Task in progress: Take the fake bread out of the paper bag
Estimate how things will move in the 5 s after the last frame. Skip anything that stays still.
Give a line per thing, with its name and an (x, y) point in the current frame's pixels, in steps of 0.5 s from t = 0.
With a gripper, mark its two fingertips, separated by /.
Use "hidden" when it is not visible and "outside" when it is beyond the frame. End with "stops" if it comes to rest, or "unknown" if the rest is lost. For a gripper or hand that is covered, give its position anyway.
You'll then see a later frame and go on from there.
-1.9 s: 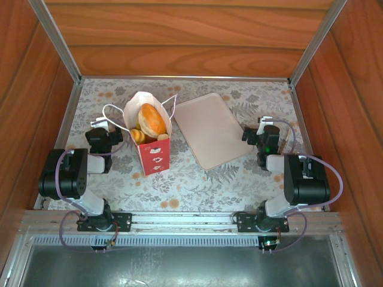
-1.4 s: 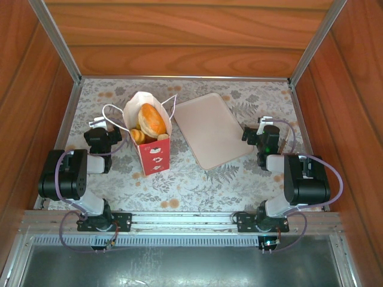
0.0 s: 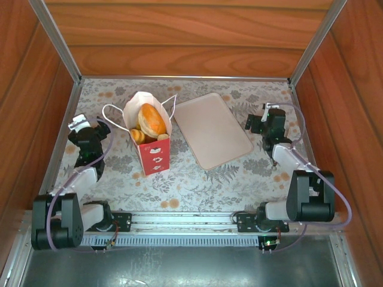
red paper bag: (149, 133) (149, 133) (149, 133) (149, 133) (149, 133) (149, 133) (149, 134) (146, 130) (144, 121) (142, 112) (142, 109)
large oval bread loaf: (152, 121) (152, 121) (152, 121) (152, 121) (152, 121) (152, 121) (151, 121) (151, 119) (150, 111) (149, 103) (150, 100)
beige tray: (212, 131) (212, 131) (212, 131) (211, 131) (207, 131) (204, 132) stops
small striped bun: (138, 136) (138, 136) (138, 136) (138, 136) (138, 136) (138, 136) (137, 136) (135, 131) (133, 122) (131, 113) (131, 108)
small pale bread roll: (163, 138) (163, 138) (163, 138) (163, 138) (163, 138) (163, 138) (162, 139) (159, 138) (156, 131) (152, 124) (152, 121)
robot's left gripper: (77, 127)/(98, 117) (80, 138)/(96, 123) (65, 128)/(83, 111) (73, 111)/(92, 97) (106, 110)/(126, 103) (119, 122)/(138, 117) (119, 124)/(129, 121) (120, 116)/(120, 116) (114, 99)/(115, 99) (119, 89)/(119, 89) (121, 88)/(121, 88)
robot's right gripper: (249, 116)/(269, 120) (241, 122)/(260, 128) (235, 134)/(252, 142) (233, 136)/(250, 144) (223, 142)/(241, 150) (220, 146)/(238, 154) (221, 143)/(239, 152) (237, 136)/(255, 146) (270, 140)/(287, 154) (273, 149)/(287, 165) (268, 155)/(283, 170)

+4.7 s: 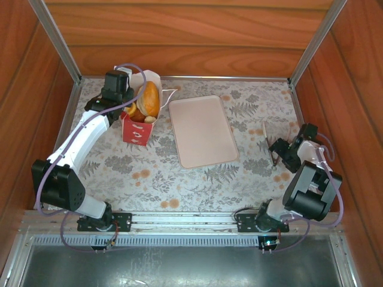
white-tipped metal tongs: (276, 144) (276, 144) (269, 133) (267, 130) (266, 129) (264, 128) (262, 124) (261, 123) (263, 123) (262, 124) (250, 114)
small pale bread roll: (150, 121) (153, 122) (153, 122) (153, 122) (151, 123) (149, 124) (149, 124) (148, 125) (147, 126) stops
robot's right gripper: (271, 150)/(286, 166) (266, 155)/(281, 169) (256, 143)/(270, 148) (255, 139)/(273, 145) (260, 139)/(264, 140) (258, 138)/(261, 139) (255, 134)/(265, 136) (253, 131)/(269, 136) (257, 131)/(265, 133) (256, 133)/(259, 134) (245, 118)/(248, 119)

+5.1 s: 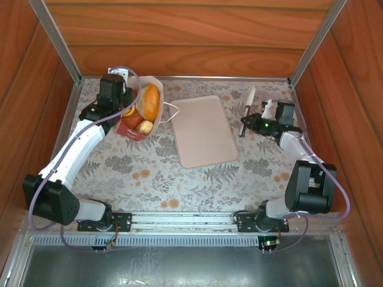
red paper bag: (140, 109) (141, 109) (142, 109) (144, 110) (146, 110) (148, 108) (150, 107) (153, 106) (156, 106) (157, 108) (158, 109)
large oval bread loaf: (148, 102) (149, 104) (151, 105) (153, 106) (156, 108) (158, 107) (160, 105) (163, 104) (166, 106) (167, 107) (169, 108)
white-tipped metal tongs: (247, 112) (231, 116) (221, 116) (221, 114) (222, 104) (212, 106) (201, 108) (193, 110) (186, 113) stops
small striped bun: (128, 109) (129, 109) (130, 109) (132, 109) (136, 110) (139, 111) (143, 111) (145, 111) hidden hidden hidden
small pale bread roll: (144, 127) (144, 129) (144, 130) (143, 129) (144, 132) (147, 129) (150, 126) (153, 124) (154, 123) (156, 124) (157, 125)
robot's left gripper: (120, 88)/(120, 88) (123, 88)/(123, 88) (125, 88)/(125, 88) (132, 92)/(132, 92) (137, 89)/(137, 89) (143, 84)/(144, 84) (142, 77)/(143, 77) (144, 77)/(144, 78) (148, 79)/(149, 79) (155, 81)/(156, 81) (157, 82)/(157, 83)
robot's right gripper: (241, 120)/(243, 121) (227, 121)/(230, 124) (220, 123)/(222, 125) (220, 120)/(223, 122) (223, 110)/(227, 113) (210, 111)/(215, 113) (203, 113)/(208, 116) (190, 119)/(195, 121) (187, 119)/(195, 122) stops

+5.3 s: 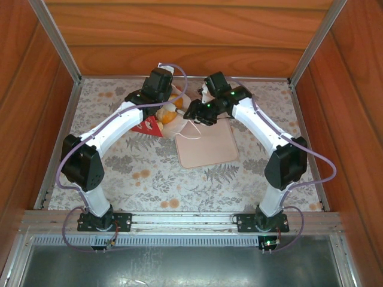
red paper bag: (158, 110) (157, 109) (156, 109) (154, 110) (151, 111) (145, 113) (142, 115) stops
large oval bread loaf: (169, 109) (169, 108) (169, 106) (184, 93) (199, 80) (202, 94) (202, 100) (201, 103) (202, 106) (205, 105) (205, 106)
white-tipped metal tongs: (183, 115) (183, 113) (184, 112) (199, 104) (214, 96) (217, 106) (216, 110) stops
small striped bun: hidden hidden hidden hidden (160, 117) (154, 120) (151, 122) stops
small pale bread roll: (158, 126) (157, 126) (154, 124) (154, 125) (153, 126) (148, 129) (145, 131) stops
robot's left gripper: (157, 83)/(158, 83) (158, 83)/(158, 83) (156, 82)/(157, 82) (153, 81)/(153, 81) (148, 80)/(149, 80) (143, 84)/(144, 84) (138, 85)/(139, 85) stops
robot's right gripper: (185, 117)/(195, 122) (184, 117)/(191, 120) (185, 116)/(193, 118) (194, 113)/(201, 115) (216, 104)/(223, 106) (222, 115)/(227, 119) (215, 113)/(219, 117) (215, 114)/(218, 119) (217, 114)/(220, 119) (220, 112)/(225, 120) (220, 113)/(225, 122)

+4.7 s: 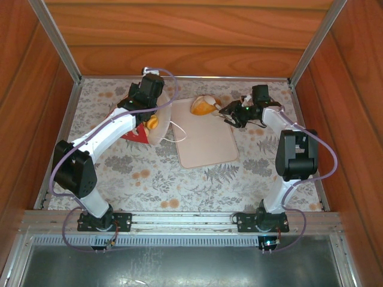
white-tipped metal tongs: (218, 111) (218, 112) (208, 131) (206, 135) (206, 135) (206, 135) (209, 137) (216, 141) (221, 141) (222, 148) (221, 149)
robot's right gripper: (220, 112)/(225, 120) (221, 113)/(226, 122) (221, 118)/(227, 127) (212, 130)/(229, 137) (205, 144)/(224, 143) (203, 142)/(221, 139) (206, 142)/(218, 140) (216, 147)/(221, 146) (221, 146)/(225, 145) (220, 155)/(226, 155) (215, 157)/(229, 157)

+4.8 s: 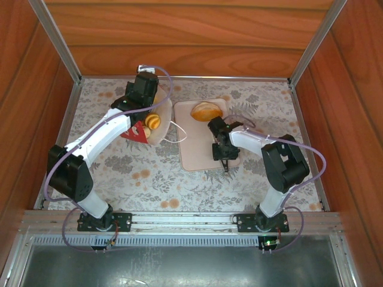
red paper bag: (143, 114) (144, 114) (148, 112) (148, 111) (148, 112) (149, 112) (151, 113) stops
white-tipped metal tongs: (222, 149) (220, 149) (222, 148) (230, 135) (218, 119) (199, 116) (189, 121) (181, 127) (177, 130) (175, 130) (172, 130)
robot's left gripper: (138, 83)/(139, 83) (139, 83)/(139, 83) (138, 83)/(138, 83) (137, 84)/(137, 84) (141, 85)/(141, 85) (144, 85)/(145, 85) (147, 85)/(147, 85) (150, 86)/(150, 86) (157, 91)/(158, 91) (159, 94)/(160, 94) (160, 94)/(161, 95)
robot's right gripper: (217, 158)/(228, 158) (213, 153)/(229, 154) (220, 153)/(224, 153) (226, 140)/(231, 141) (215, 121)/(219, 122) (192, 120)/(195, 122) (179, 122)/(184, 126) (173, 132)/(179, 136) (174, 134)/(181, 139) (173, 136)/(181, 140) (171, 138)/(180, 142)

